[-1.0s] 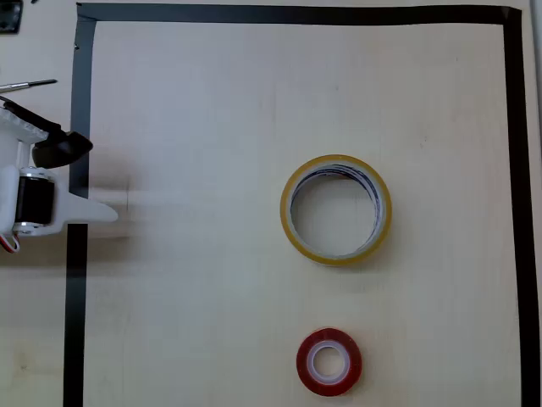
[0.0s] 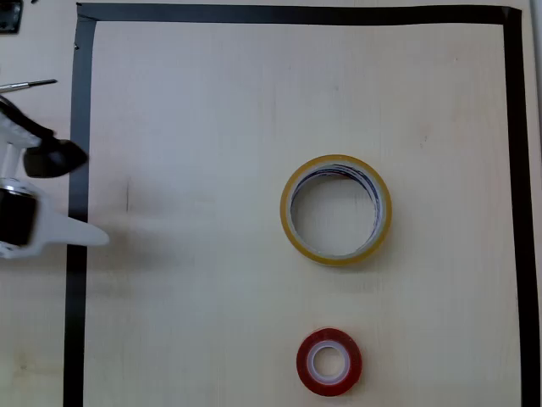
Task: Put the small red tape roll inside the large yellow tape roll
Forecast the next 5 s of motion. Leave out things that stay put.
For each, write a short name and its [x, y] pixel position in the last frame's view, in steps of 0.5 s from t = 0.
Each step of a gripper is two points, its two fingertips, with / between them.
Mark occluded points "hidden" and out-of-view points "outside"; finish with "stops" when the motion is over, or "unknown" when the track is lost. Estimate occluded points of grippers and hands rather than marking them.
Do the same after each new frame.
small red tape roll: [329, 362] [329, 362] [329, 362] [329, 362] [329, 362] [320, 360] [300, 355] [279, 350] [267, 347] [267, 347] [262, 341]
gripper: [107, 239]/[107, 239] [209, 308]/[209, 308] [279, 316]/[279, 316] [286, 330]/[316, 338] [285, 339]/[320, 349] [276, 331]/[312, 337] [234, 341]/[268, 350] [244, 321]/[277, 327] [235, 362]/[269, 372] [230, 350]/[262, 359] [233, 334]/[246, 337]

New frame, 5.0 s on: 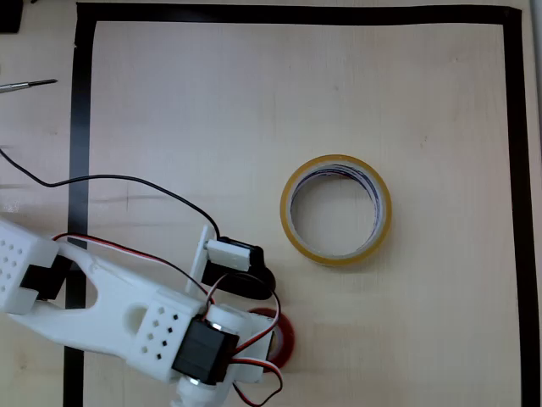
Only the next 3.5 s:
small red tape roll: [262, 341] [272, 315] [311, 250] [339, 219] [342, 214] stops
gripper: [233, 334]/[246, 337] [246, 312]/[258, 314] [279, 252]/[291, 251] [304, 217]/[319, 214] [298, 224]/[328, 217] [222, 213]/[233, 210] [90, 222]/[91, 222] [97, 213]/[97, 213]

